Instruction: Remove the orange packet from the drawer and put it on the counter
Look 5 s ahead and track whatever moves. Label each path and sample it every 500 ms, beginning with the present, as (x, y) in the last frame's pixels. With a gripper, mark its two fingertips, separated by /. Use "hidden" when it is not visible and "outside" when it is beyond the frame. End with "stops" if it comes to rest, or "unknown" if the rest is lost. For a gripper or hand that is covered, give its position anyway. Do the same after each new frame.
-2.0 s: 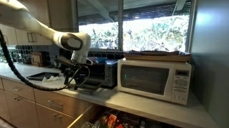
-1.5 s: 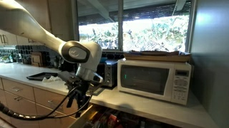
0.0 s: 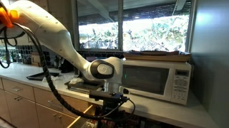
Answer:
gripper: outside outside (116, 127)/(103, 124) outside outside outside outside outside outside outside outside

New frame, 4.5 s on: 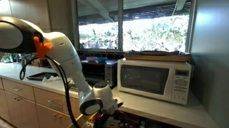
red-orange snack packet: hidden hidden hidden hidden hidden hidden (103, 119) (104, 94) (104, 90) (105, 87) (107, 94)
gripper: outside outside outside outside outside outside (97, 117)/(96, 117) (100, 95)/(99, 95) (103, 90)/(102, 90) (100, 87)/(99, 87) (103, 93)/(101, 93)

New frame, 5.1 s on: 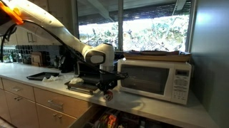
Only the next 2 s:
gripper: (105, 95)/(104, 95) (109, 93)/(108, 93) (109, 90)/(108, 90) (108, 91)/(107, 92) (111, 87)/(104, 89)

